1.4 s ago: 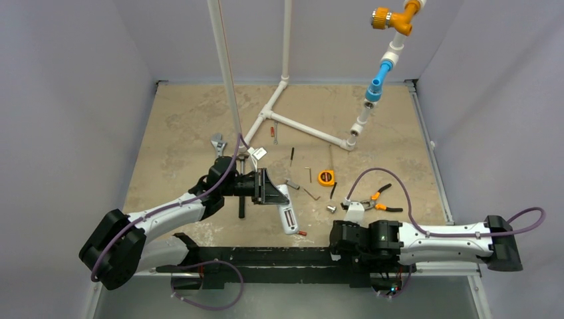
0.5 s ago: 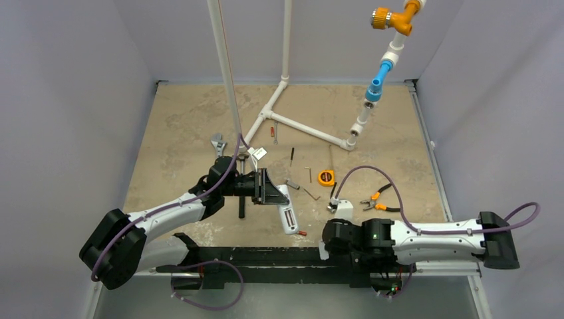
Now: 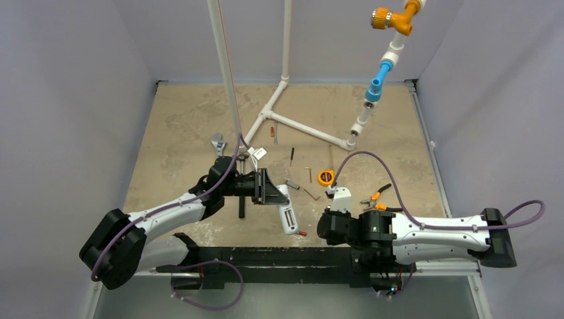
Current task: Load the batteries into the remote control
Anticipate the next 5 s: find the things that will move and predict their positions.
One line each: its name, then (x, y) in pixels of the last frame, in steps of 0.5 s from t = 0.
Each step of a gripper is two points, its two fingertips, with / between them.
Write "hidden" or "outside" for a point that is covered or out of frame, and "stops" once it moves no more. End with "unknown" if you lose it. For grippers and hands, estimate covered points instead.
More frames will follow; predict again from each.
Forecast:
robot's right gripper: (325, 231)/(326, 231) (334, 220)/(335, 220) (334, 223)/(346, 222) (331, 226)/(342, 225) (332, 229)/(342, 228) (333, 229)/(341, 228) (334, 229)/(340, 229) (333, 227)/(335, 227) (331, 224)/(333, 224) (329, 226)/(335, 226) (328, 229)/(335, 228)

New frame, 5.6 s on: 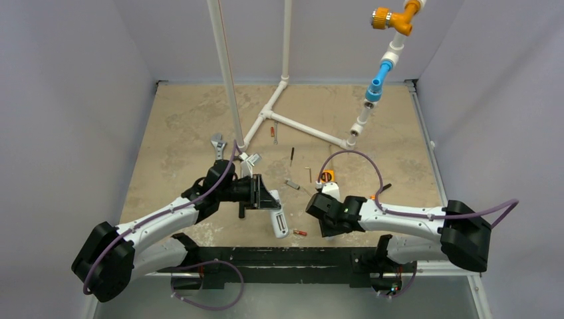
white remote control: (277, 214) (277, 214) (277, 214) (277, 214) (277, 214) (277, 214) (276, 213) (267, 204) (263, 199) stops
white battery cover: hidden (322, 231) (317, 230) (315, 229) (313, 231) (309, 231) (308, 231) hidden hidden hidden hidden
robot's left gripper: (278, 205)/(280, 205) (278, 205)/(280, 205) (278, 206)/(280, 205) (278, 206)/(280, 205) (278, 206)/(280, 206) (277, 206)/(280, 206) (276, 205)/(278, 205) (259, 188)/(261, 188) (260, 191)/(262, 191) stops
robot's right gripper: (325, 232)/(331, 231) (324, 232)/(330, 231) (318, 228)/(320, 228) (317, 229)/(323, 228) (308, 228)/(317, 228) (310, 227)/(312, 227) (323, 223)/(328, 222) (294, 236)/(300, 229) (291, 238)/(295, 230) (294, 238)/(298, 232) (291, 244)/(294, 240)

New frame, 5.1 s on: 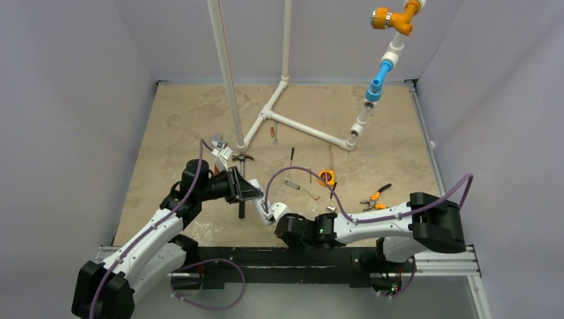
robot's right gripper: (290, 245)/(293, 240) (292, 241)/(294, 240) (292, 232)/(294, 231) (292, 230)/(299, 226) (294, 234)/(300, 230) (296, 235)/(298, 234) (302, 218)/(304, 217) (300, 211)/(301, 210) (299, 212)/(300, 210) (296, 218)/(296, 216) (297, 225)/(298, 222)

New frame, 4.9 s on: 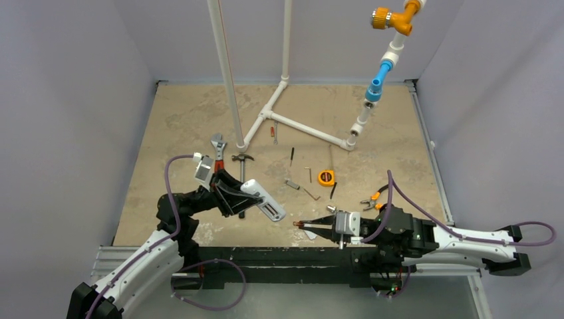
white remote control: (263, 201) (267, 193) (270, 193) (273, 196) (275, 197) (275, 197) (276, 197) (276, 198) (275, 200) stops
red battery: (298, 224) (291, 204) (279, 203) (279, 203) (279, 204) (279, 204) hidden hidden hidden (282, 211) (281, 211)
robot's left gripper: (262, 192)/(262, 197) (265, 186)/(265, 189) (268, 185)/(269, 186) (273, 189)/(273, 189) (275, 189)/(275, 189) (275, 188)/(275, 189) (275, 187)/(275, 188) (276, 191)/(276, 191) stops
robot's right gripper: (298, 225)/(298, 223) (295, 205)/(296, 203) (281, 204)/(282, 203) (284, 205)/(286, 203) (285, 208)/(286, 206) (281, 210)/(286, 207) (279, 210)/(287, 204) (284, 202)/(294, 193) (296, 208)/(300, 189) (288, 224)/(283, 210) (287, 224)/(283, 214)

